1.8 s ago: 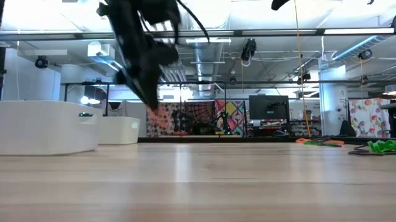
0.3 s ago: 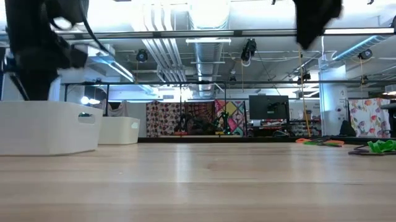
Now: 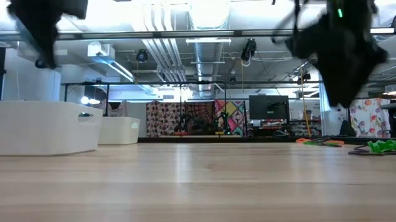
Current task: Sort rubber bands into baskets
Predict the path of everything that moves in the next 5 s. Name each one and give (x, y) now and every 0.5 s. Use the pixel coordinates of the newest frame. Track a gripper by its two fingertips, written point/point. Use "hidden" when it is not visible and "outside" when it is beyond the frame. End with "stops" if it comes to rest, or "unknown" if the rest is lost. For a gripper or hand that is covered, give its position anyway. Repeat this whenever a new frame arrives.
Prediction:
green rubber band: (382, 146) (382, 146) (381, 148) (336, 137) (230, 130) (192, 129) (199, 133) (207, 138) (210, 144) (211, 147) (211, 147)
green rubber band: (387, 146) (387, 146) (388, 146) (342, 142) (237, 140) (179, 149) (186, 150) (194, 151) stops
green rubber band: (379, 147) (379, 147) (379, 147) (372, 146) (366, 146) stops
robot's left gripper: (54, 70)/(54, 64) (81, 47)/(83, 40) (78, 55)/(79, 50) (89, 50)/(93, 46) (84, 51)/(87, 45) (83, 50)/(86, 44) (107, 35)/(112, 26) (121, 22)/(129, 9) (128, 52)/(135, 41) (160, 104)/(170, 97) (197, 130)/(208, 127)
robot's right gripper: (334, 117)/(345, 117) (374, 153)/(390, 148) (372, 164)/(379, 162) (312, 123)/(312, 123) (207, 123)/(207, 123) (181, 128)/(181, 128) (198, 136)/(198, 136) (203, 137)/(204, 137) (211, 105)/(220, 108) (226, 40)/(234, 46) (240, 37)/(246, 39)

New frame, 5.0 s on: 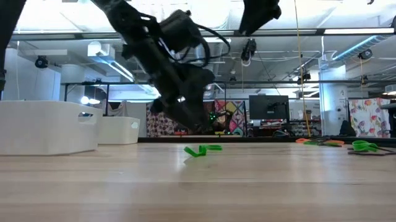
green rubber band: (211, 147) (211, 147) (208, 147) (195, 128) (140, 109) hidden hidden hidden hidden hidden hidden
robot's left gripper: (197, 130)/(208, 127) (218, 155)/(231, 155) (203, 160)/(204, 160) (193, 118)/(193, 118) (143, 101)/(143, 101) (117, 123)/(117, 123) (108, 126)/(113, 128) (135, 93)/(141, 92) (169, 106)/(175, 102) (190, 136)/(202, 132) (204, 156)/(213, 158)
robot's right gripper: (240, 37)/(246, 39) (251, 46)/(254, 46) (261, 54)/(264, 53) (263, 59)/(269, 59) (260, 55)/(267, 56) (251, 50)/(260, 53) (236, 35)/(244, 40) (221, 30)/(229, 34) (223, 32)/(231, 35) (231, 40)/(237, 41) (257, 66)/(261, 65)

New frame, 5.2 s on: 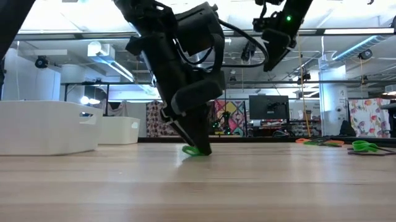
green rubber band: (194, 151) (186, 145) (181, 132) hidden hidden hidden hidden hidden hidden hidden hidden
green rubber band: (365, 146) (365, 146) (365, 146) (365, 146) (365, 146) (365, 146) (365, 146) (365, 146) (355, 144) (345, 141) (302, 116)
black rubber band: (372, 150) (372, 150) (372, 150) (372, 150) (372, 150) (372, 150) (372, 150) (372, 150) (367, 150) (361, 150) (317, 131)
robot's left gripper: (199, 157)/(204, 158) (186, 156)/(189, 157) (190, 127)/(190, 127) (126, 105)/(126, 105) (108, 116)/(108, 116) (110, 128)/(112, 129) (103, 121)/(109, 122) (102, 113)/(109, 113) (106, 110)/(113, 109) (110, 109)/(117, 108) (113, 108)/(120, 107)
robot's right gripper: (264, 74)/(268, 73) (274, 91)/(277, 89) (284, 79)/(289, 79) (278, 47)/(283, 55) (272, 88)/(279, 95) (304, 104)/(313, 109) (310, 104)/(321, 110) (345, 138)/(362, 140) (341, 145)/(354, 147) (355, 162)/(359, 162) (297, 122)/(297, 122)

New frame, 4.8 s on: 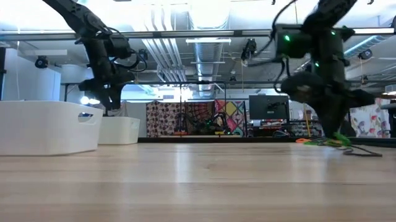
green rubber band: (339, 139) (247, 82) (236, 91) (210, 135) (204, 144) (204, 144) (204, 144) (204, 144) (203, 144) (205, 133) (201, 123)
black rubber band: (358, 150) (256, 102) (243, 117) (224, 142) (220, 147) stops
robot's left gripper: (111, 109)/(118, 108) (118, 107)/(125, 106) (123, 105)/(129, 103) (129, 103)/(135, 100) (131, 101)/(137, 99) (130, 102)/(136, 100) (129, 102)/(135, 100) (129, 102)/(135, 100) (130, 102)/(136, 100) (129, 101)/(136, 100) (132, 89)/(137, 86)
robot's right gripper: (326, 144)/(327, 144) (243, 82)/(243, 82) (231, 90)/(231, 90) (205, 130)/(209, 132) (205, 137)/(212, 142) (206, 144)/(208, 143) (203, 153)/(204, 152) (203, 151)/(204, 151) (205, 150)/(206, 150) (206, 143)/(206, 143) (191, 103)/(191, 103)

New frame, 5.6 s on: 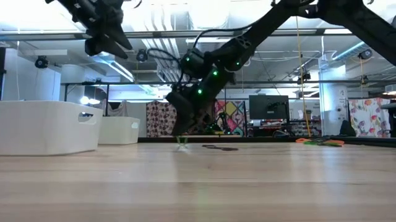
green rubber band: (182, 140) (174, 143) (173, 144) (172, 144) (171, 142) (136, 118) hidden hidden hidden hidden hidden
robot's left gripper: (127, 57)/(130, 50) (144, 82)/(147, 77) (169, 113)/(169, 111) (174, 140)/(176, 140) (172, 146)/(172, 146) (148, 101)/(148, 101) (110, 124)/(110, 124) (106, 132)/(108, 132) (119, 92)/(128, 91) (155, 76)/(170, 66) (180, 102)/(202, 96)
robot's right gripper: (174, 138)/(174, 138) (198, 116)/(204, 116) (213, 43)/(220, 47) (220, 43)/(228, 48) (254, 73)/(260, 73) (256, 101)/(262, 102) (248, 101)/(255, 102) (247, 100)/(254, 102) (252, 92)/(254, 92) (255, 79)/(253, 78) (277, 56)/(276, 62)

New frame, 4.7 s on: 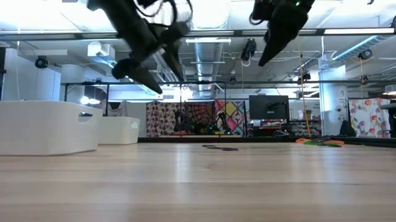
robot's left gripper: (162, 92)/(182, 81) (192, 116)/(215, 112) (210, 144)/(232, 142) (214, 155)/(218, 156) (194, 145)/(194, 145) (156, 108)/(156, 108) outside outside outside outside outside
robot's right gripper: (260, 66)/(259, 68) (287, 59)/(287, 67) (285, 56)/(287, 66) (270, 44)/(273, 55) (270, 47)/(274, 57) (268, 49)/(271, 58) (268, 51)/(272, 60) (266, 51)/(271, 60) (267, 50)/(271, 60) (288, 47)/(290, 58) (312, 80)/(320, 81)

